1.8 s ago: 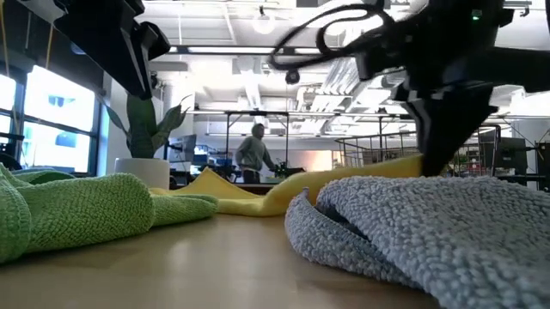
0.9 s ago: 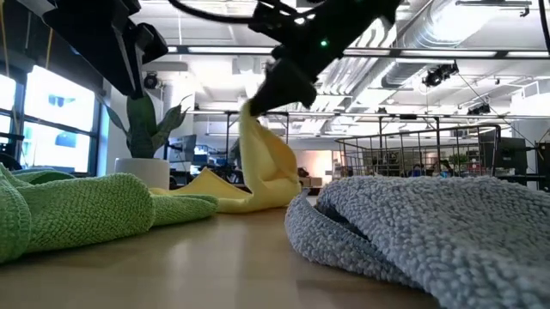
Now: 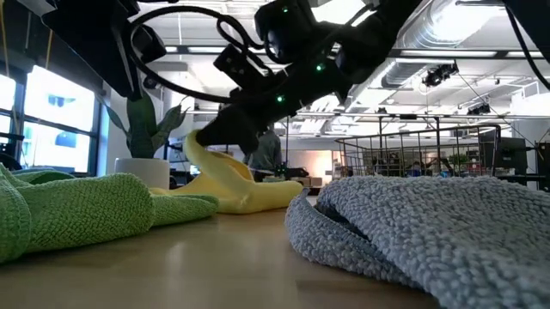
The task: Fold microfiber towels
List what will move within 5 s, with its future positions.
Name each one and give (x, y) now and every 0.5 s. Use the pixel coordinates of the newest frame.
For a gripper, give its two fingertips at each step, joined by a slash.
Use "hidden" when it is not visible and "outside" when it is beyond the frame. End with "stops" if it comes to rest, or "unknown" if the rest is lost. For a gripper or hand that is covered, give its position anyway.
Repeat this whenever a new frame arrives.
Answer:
yellow microfiber towel: (225, 185) (223, 185) (222, 187) (221, 190) (219, 193) (218, 193) (217, 193) (217, 193) (217, 194) (219, 194) (222, 194)
robot's left gripper: (136, 98)/(130, 95) (136, 98)/(130, 95) (141, 98)/(136, 95) (195, 134)/(191, 135) (232, 154)/(231, 153) (229, 195)/(229, 196) (212, 172)/(214, 176) (223, 147)/(223, 149) (203, 182)/(203, 186) (200, 168)/(200, 172) (181, 193)/(179, 196)
robot's right gripper: (194, 141)/(194, 141) (191, 140)/(192, 139) (215, 128)/(225, 121) (285, 158)/(282, 155) (261, 167)/(263, 168) (265, 204)/(265, 204) (268, 209)/(268, 209) (268, 208)/(268, 208) (267, 207)/(267, 207) (252, 181)/(252, 181) (231, 167)/(240, 175)

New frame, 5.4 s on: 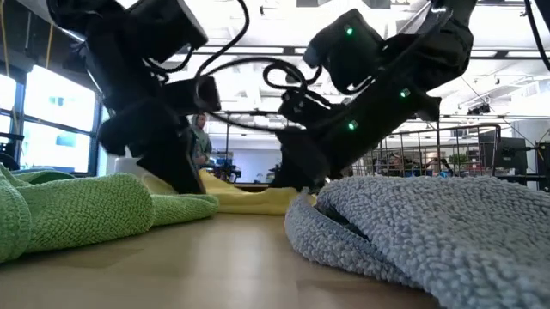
yellow microfiber towel: (234, 196) (256, 194) (256, 194) (256, 194) (256, 194) (256, 194) (256, 194) (256, 194) (258, 194) (263, 180) (270, 158)
robot's left gripper: (205, 200)/(204, 201) (236, 161)/(235, 160) (220, 163)/(220, 166) (201, 170)/(209, 169) (201, 170)/(213, 165) (190, 181)/(208, 174) (200, 200)/(226, 182) (221, 209)/(248, 186) (233, 206)/(246, 197) (255, 185)/(256, 184) (280, 122)/(280, 122)
robot's right gripper: (263, 204)/(273, 203) (312, 172)/(316, 169) (299, 153)/(305, 154) (303, 157)/(307, 154) (302, 156)/(306, 153) stops

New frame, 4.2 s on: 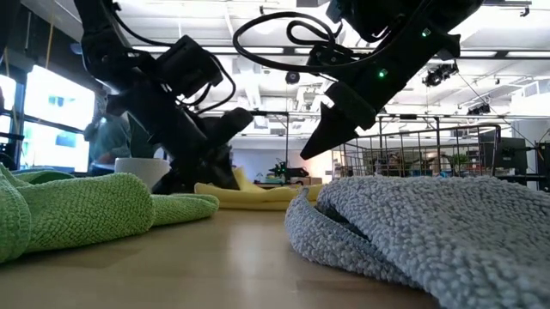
yellow microfiber towel: (260, 194) (266, 171) (272, 149) (286, 111) (337, 85) (390, 84) (389, 97) (378, 103) (366, 105) (364, 104) (361, 104)
robot's left gripper: (238, 204)/(240, 203) (267, 162)/(267, 161) (275, 121)/(275, 121) (291, 81)/(291, 81) (333, 47)/(334, 47) (380, 49)/(380, 49) (390, 80)/(390, 80) (361, 73)/(361, 73) (361, 73)/(361, 73) (361, 76)/(361, 75) (356, 78)/(356, 78)
robot's right gripper: (302, 156)/(306, 154) (302, 156)/(306, 154) (298, 147)/(304, 149) (363, 72)/(365, 77) (394, 52)/(396, 61) (435, 78)/(437, 84) (441, 81)/(445, 84) (442, 109)/(449, 107) (420, 120)/(427, 120) (406, 143)/(411, 142) (411, 151)/(411, 151)

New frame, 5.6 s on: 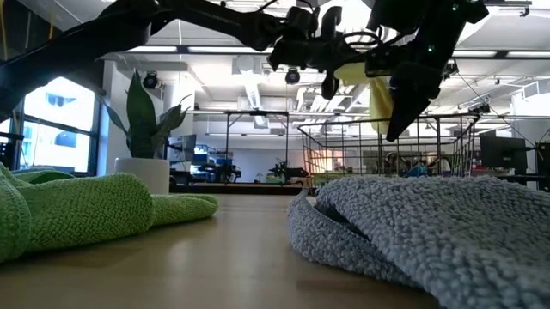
yellow microfiber towel: (376, 96) (378, 98) (391, 104) (404, 109) (409, 128) (417, 130) (410, 134) (388, 151) (370, 165) (372, 169) (373, 172)
robot's left gripper: (371, 62)/(371, 62) (372, 63)/(372, 63) (395, 55)/(395, 55) (398, 69)/(398, 69) (401, 83)/(401, 83) (407, 86)/(407, 86) (386, 120)/(386, 120) (353, 144)/(354, 144) (345, 147)/(351, 148) (324, 110)/(331, 112) (299, 80)/(304, 90)
robot's right gripper: (389, 140)/(389, 140) (391, 137)/(392, 139) (414, 68)/(417, 73) (428, 87)/(431, 91) (418, 88)/(420, 92) (415, 87)/(417, 91) (410, 83)/(412, 87) (406, 81)/(409, 85) stops

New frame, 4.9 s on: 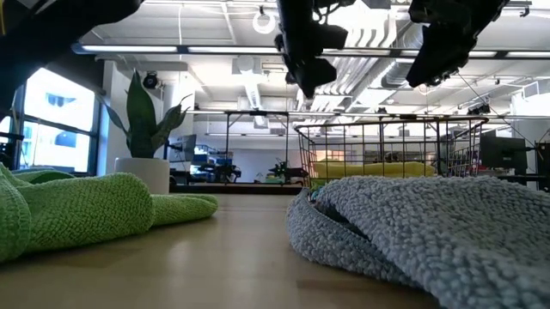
yellow microfiber towel: (373, 172) (373, 172) (373, 172) (373, 172) (379, 172) (393, 172) (407, 172) (413, 173) stops
wire basket: (390, 161) (390, 161) (390, 161) (390, 161) (396, 161) (411, 161) (426, 161) (433, 162) (433, 163) (434, 165) (429, 166)
robot's left gripper: (303, 88)/(308, 96) (286, 69)/(287, 80) (284, 64)/(285, 75) (250, 30)/(252, 33) (172, 7)/(177, 3) (137, 46)/(143, 43) (134, 48)/(140, 45) (137, 46)/(144, 43) (137, 46)/(144, 43) (140, 43)/(148, 41) (136, 48)/(143, 45)
robot's right gripper: (406, 81)/(410, 86) (381, 71)/(387, 80) (350, 94)/(354, 100) (346, 113)/(351, 116) (313, 118)/(317, 119) (278, 122)/(285, 125) (310, 148)/(315, 148) (347, 134)/(351, 132) (369, 114)/(371, 124) (437, 140)/(441, 137) (429, 141)/(433, 139)

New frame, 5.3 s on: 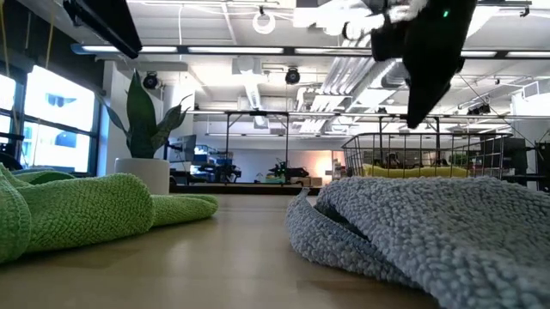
green microfiber towel: (86, 212) (86, 212) (86, 212) (87, 212) (106, 212) (190, 203) (299, 196) (309, 194) stops
robot's left gripper: (136, 56)/(140, 50) (51, 111)/(30, 109) outside outside outside (106, 46)/(89, 42) (163, 84)/(162, 85) (199, 104)/(195, 105) (269, 161)/(258, 166) (291, 181)/(283, 186) (282, 196)/(278, 198)
robot's right gripper: (410, 124)/(411, 127) (330, 79)/(328, 88) (206, 109)/(209, 118) (177, 207)/(177, 205) (210, 233)/(210, 233) (337, 221)/(336, 220) (393, 193)/(392, 192) (384, 139)/(380, 139) (394, 126)/(391, 129) (431, 126)/(430, 122) (407, 173)/(408, 173)

